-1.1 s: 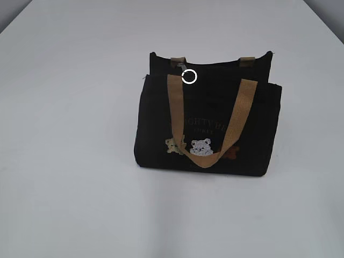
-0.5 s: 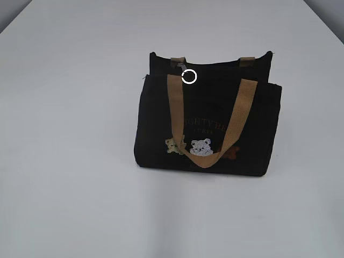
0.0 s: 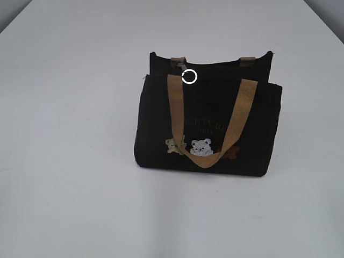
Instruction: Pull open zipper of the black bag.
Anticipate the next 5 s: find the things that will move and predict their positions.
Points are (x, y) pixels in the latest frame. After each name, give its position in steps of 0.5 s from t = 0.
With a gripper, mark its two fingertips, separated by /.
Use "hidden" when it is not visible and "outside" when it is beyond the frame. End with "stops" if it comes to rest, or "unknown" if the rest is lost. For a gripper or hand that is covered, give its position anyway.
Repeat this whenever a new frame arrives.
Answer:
metal zipper pull with ring: (188, 74) (188, 74) (188, 74) (188, 74) (190, 76) (192, 78) (191, 78) (190, 75) (200, 71) (243, 70) (263, 73)
robot's left gripper: outside (2, 38)/(19, 53) (105, 75)/(115, 93) (140, 91)/(150, 110) (164, 103)/(165, 105) (166, 107)/(167, 109) (164, 107)/(166, 109) (164, 107)/(165, 109) (164, 106)/(165, 108) (165, 106)/(167, 108) (157, 109)/(163, 116)
robot's right gripper: outside outside outside outside outside (287, 109)/(297, 98) (197, 80)/(204, 66) (181, 88)/(187, 75) (189, 67)/(197, 57) (262, 68)/(270, 62) (262, 77)/(276, 73)

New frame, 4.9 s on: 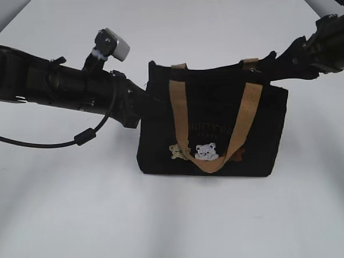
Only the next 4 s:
robot's left gripper: (163, 106)/(165, 109) (118, 115)/(132, 120) (74, 102)/(92, 104) outside outside stops
robot's right gripper: (265, 74)/(275, 71) (289, 74)/(310, 74) outside outside stops

